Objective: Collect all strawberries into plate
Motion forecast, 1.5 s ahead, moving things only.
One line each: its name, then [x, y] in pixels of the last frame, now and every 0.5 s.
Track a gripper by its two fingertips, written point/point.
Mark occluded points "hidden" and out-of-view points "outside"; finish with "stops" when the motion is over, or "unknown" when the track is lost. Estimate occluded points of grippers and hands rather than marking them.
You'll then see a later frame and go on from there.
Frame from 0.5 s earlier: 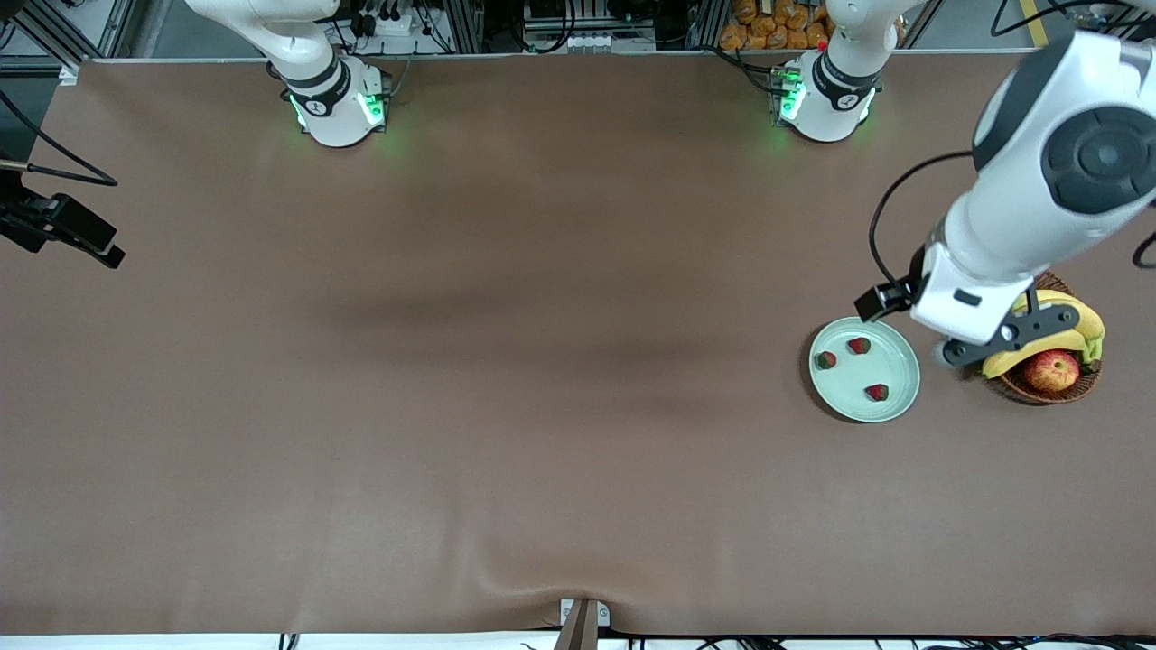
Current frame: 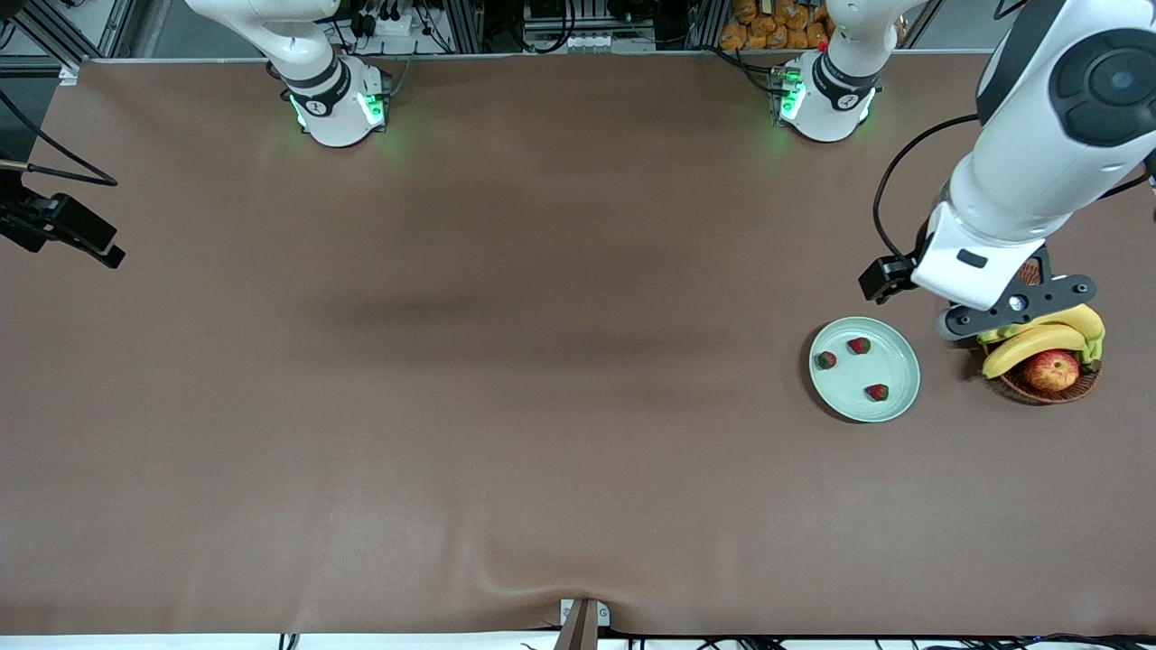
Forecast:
robot's left gripper: [881, 297]/[954, 275] [938, 269]/[1019, 252] [1038, 229]/[1116, 212] [1018, 204]/[1089, 188]

